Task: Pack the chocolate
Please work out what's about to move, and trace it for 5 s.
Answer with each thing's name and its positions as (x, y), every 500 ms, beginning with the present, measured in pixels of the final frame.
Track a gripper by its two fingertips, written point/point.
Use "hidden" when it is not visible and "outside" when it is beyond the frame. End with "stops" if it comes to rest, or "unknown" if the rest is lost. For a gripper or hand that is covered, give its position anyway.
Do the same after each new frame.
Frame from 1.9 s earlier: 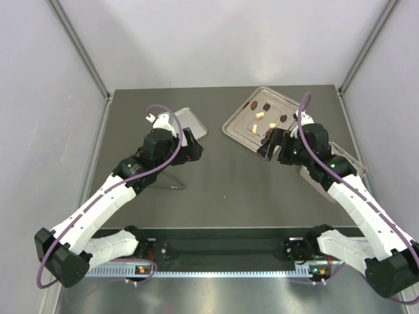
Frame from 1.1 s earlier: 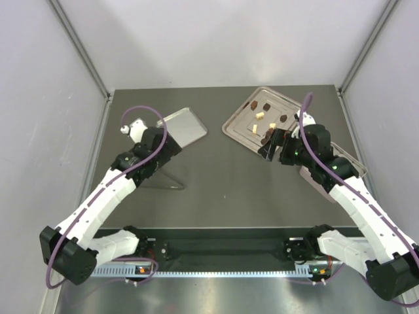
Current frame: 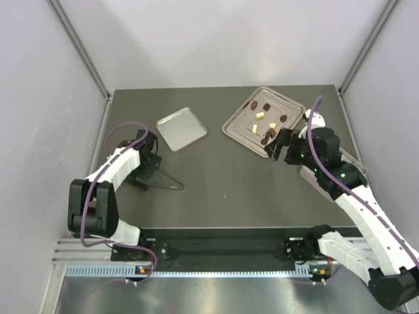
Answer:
metal tongs: (158, 177) (158, 177) (158, 177) (187, 179) (217, 175) (218, 173) (217, 172) (217, 172) (217, 172) (211, 174) (210, 172)
robot's left gripper: (146, 188)/(155, 169) (147, 187)/(156, 168) (149, 190)/(157, 172) (172, 190)/(184, 175) (210, 182)/(225, 170) (210, 177)/(228, 166) (180, 157)/(199, 145) (166, 154)/(185, 151) (144, 156)/(168, 156) (132, 156)/(158, 155) (132, 157)/(157, 156)
robot's right gripper: (266, 147)/(287, 149) (268, 146)/(290, 148) (271, 146)/(293, 148) (274, 149)/(297, 150) (278, 157)/(300, 158) (275, 159)/(298, 161) (252, 160)/(274, 158) (222, 171)/(242, 163) (216, 178)/(234, 168) (210, 181)/(226, 169) (211, 181)/(226, 169)

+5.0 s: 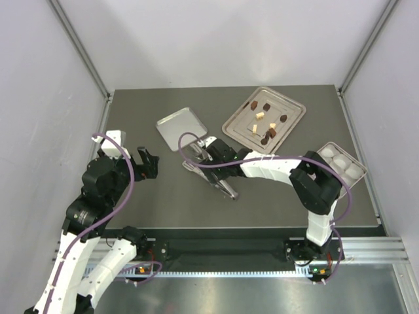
metal tongs: (210, 172) (216, 171) (217, 169) (218, 169) (218, 169) (218, 169) (218, 169) (220, 163) (239, 149) (266, 133) (278, 129)
robot's left gripper: (132, 157)/(158, 156) (135, 157)/(160, 156) (137, 157)/(162, 156) (138, 157)/(162, 157) (137, 157)/(162, 157) (138, 157)/(162, 157) (138, 158)/(162, 157) (139, 159)/(163, 157) (158, 171)/(178, 169) (175, 169)/(193, 166) (177, 165)/(195, 163)
robot's right gripper: (211, 180)/(226, 169) (220, 170)/(230, 164) (217, 173)/(234, 164) (216, 175)/(233, 165) (217, 177)/(232, 167) (216, 177)/(231, 168) (214, 177)/(230, 169) (219, 175)/(231, 168) (227, 164)/(239, 157) (267, 141)/(279, 139) (283, 119)/(293, 119)

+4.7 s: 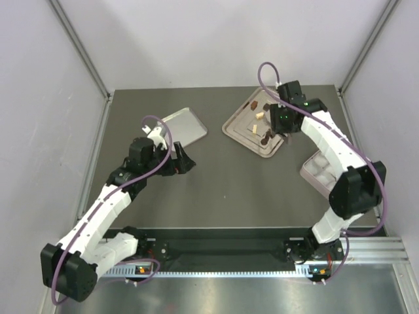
metal tongs: (278, 126) (279, 130) (279, 133) (279, 132) (281, 131) (285, 128) (287, 124) (288, 124) (288, 128) stops
robot's right gripper: (275, 132)/(286, 131) (283, 119)/(293, 119) (281, 121)/(291, 122) (282, 131)/(290, 131) (282, 131)/(289, 131) (284, 131)/(291, 131) (287, 123)/(293, 123) (286, 124)/(295, 124) (286, 134)/(294, 134) (284, 134)/(292, 134) (284, 135)/(291, 135)

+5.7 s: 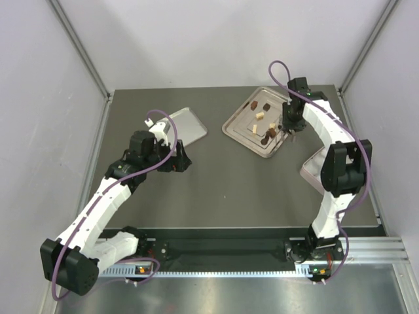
metal tongs: (286, 128) (321, 143) (340, 156) (336, 159) (335, 150) (293, 135) (263, 132) (265, 131) (275, 128) (318, 142) (342, 165)
robot's left gripper: (171, 161)/(191, 162) (172, 162)/(191, 164) (175, 163)/(194, 165) (176, 163)/(194, 166) (176, 163)/(194, 166) (174, 163)/(193, 165) (171, 163)/(191, 165) (171, 163)/(191, 164) (171, 163)/(191, 165) (172, 163)/(192, 165) (177, 165)/(196, 168)
robot's right gripper: (286, 131)/(292, 131) (316, 135)/(322, 136) (337, 155)/(343, 157) (330, 161)/(337, 164) (331, 153)/(340, 156) (288, 136)/(297, 136) (258, 137)/(266, 137) (257, 139)/(262, 138) (267, 131)/(272, 131) (333, 144)/(338, 146) (342, 165)/(347, 167)

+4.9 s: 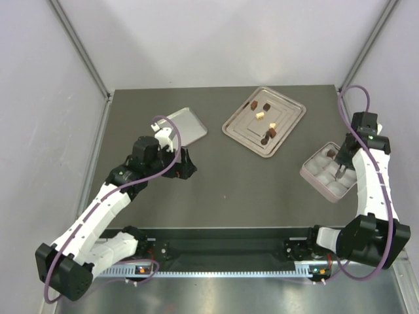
metal tongs: (342, 165) (341, 164) (338, 150) (301, 141) (264, 132) (260, 131) (265, 131) (284, 138) (314, 153) (343, 169) (347, 167)
robot's right gripper: (343, 164)/(347, 166) (340, 164)/(347, 167) (334, 138)/(342, 141) (275, 127)/(285, 127) (263, 124)/(273, 123) (261, 127)/(270, 126) (263, 128)/(270, 127) (287, 128)/(294, 129) (333, 153)/(339, 156) (343, 170)/(349, 174) (345, 174)/(352, 179)

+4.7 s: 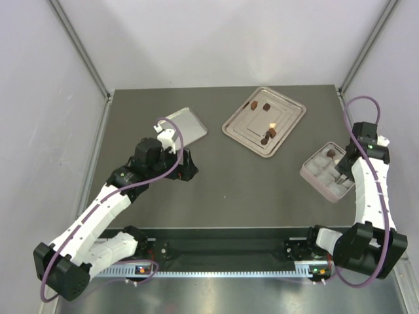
metal tongs: (345, 172) (348, 164) (343, 146) (311, 139) (279, 132) (265, 129) (265, 129) (265, 129) (269, 128) (285, 136) (304, 156)
robot's right gripper: (345, 174)/(351, 178) (345, 174)/(353, 180) (338, 139)/(349, 145) (278, 118)/(288, 119) (267, 118)/(277, 118) (266, 121)/(275, 120) (265, 117)/(272, 117) (265, 118)/(271, 118) (269, 120)/(274, 120) (282, 135)/(288, 135) (311, 158)/(317, 159)

